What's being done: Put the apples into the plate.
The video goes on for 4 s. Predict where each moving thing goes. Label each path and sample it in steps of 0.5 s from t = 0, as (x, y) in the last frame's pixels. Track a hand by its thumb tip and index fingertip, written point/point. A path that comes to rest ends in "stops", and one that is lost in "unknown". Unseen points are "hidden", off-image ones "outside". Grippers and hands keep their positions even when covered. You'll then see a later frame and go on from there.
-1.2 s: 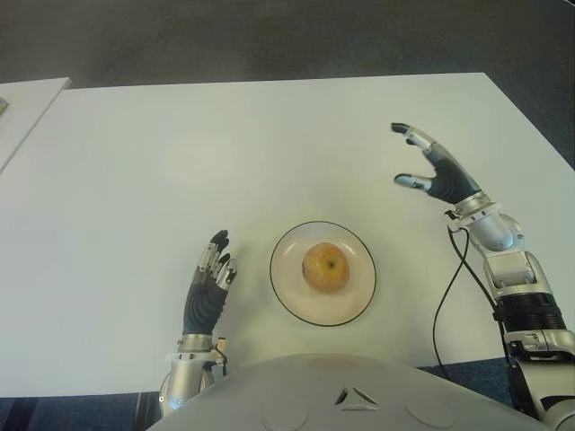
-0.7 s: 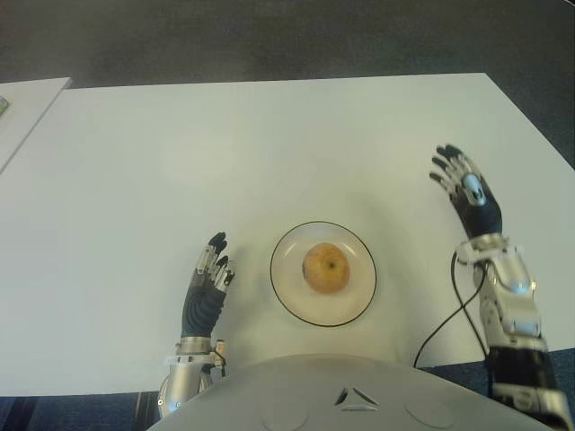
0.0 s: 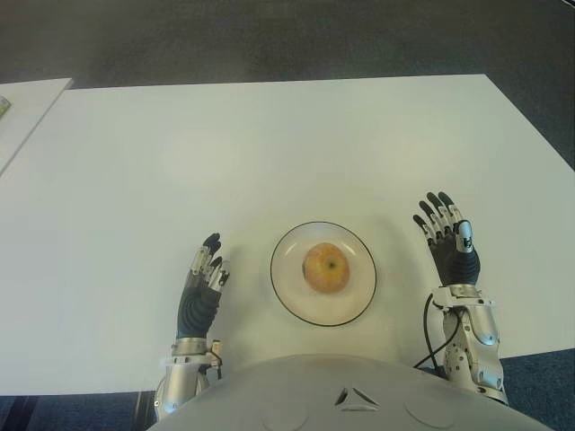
right robot hand: (464, 223)/(440, 193) (423, 237)/(414, 206) (403, 245)/(401, 212) (382, 254)/(389, 219) (379, 256)/(387, 218) (378, 253)/(387, 213) (380, 249)/(389, 208) (385, 249)/(392, 207) (385, 251)/(394, 207)

